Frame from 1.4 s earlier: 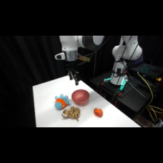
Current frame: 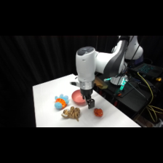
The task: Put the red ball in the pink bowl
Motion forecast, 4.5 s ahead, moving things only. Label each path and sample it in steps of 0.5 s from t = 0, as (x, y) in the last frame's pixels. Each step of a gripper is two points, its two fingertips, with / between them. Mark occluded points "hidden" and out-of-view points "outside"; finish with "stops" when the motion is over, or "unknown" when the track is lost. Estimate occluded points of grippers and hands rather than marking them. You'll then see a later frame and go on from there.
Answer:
red speckled plush ball: (98, 113) (98, 113) (98, 113) (98, 113) (96, 111) (92, 107) (84, 97) (82, 93) (83, 92) (81, 96)
black robot gripper: (84, 99)/(90, 108) (90, 101)/(96, 110) (94, 103)/(101, 112) (95, 107)/(102, 115) (94, 109)/(99, 114) (91, 107)/(93, 109) (83, 97)/(84, 99) (81, 92)/(82, 94) (82, 91)/(83, 94) (81, 90)/(84, 94)

